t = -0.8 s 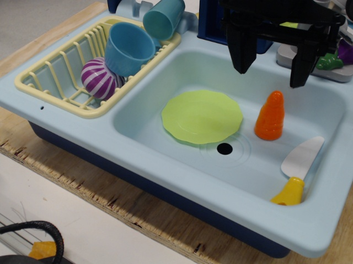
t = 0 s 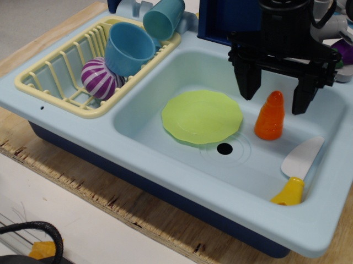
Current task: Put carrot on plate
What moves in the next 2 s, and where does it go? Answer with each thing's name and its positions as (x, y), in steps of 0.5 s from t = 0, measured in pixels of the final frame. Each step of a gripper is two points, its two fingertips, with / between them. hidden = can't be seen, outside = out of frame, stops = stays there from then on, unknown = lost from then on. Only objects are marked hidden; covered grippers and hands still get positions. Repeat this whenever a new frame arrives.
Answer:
orange toy carrot: (270, 118) (270, 118) (270, 118) (269, 121) (251, 95)
black robot gripper: (248, 100)/(296, 114) (242, 108)/(287, 123) (250, 114)/(290, 127) (253, 121)/(282, 130) (234, 97)/(261, 104)

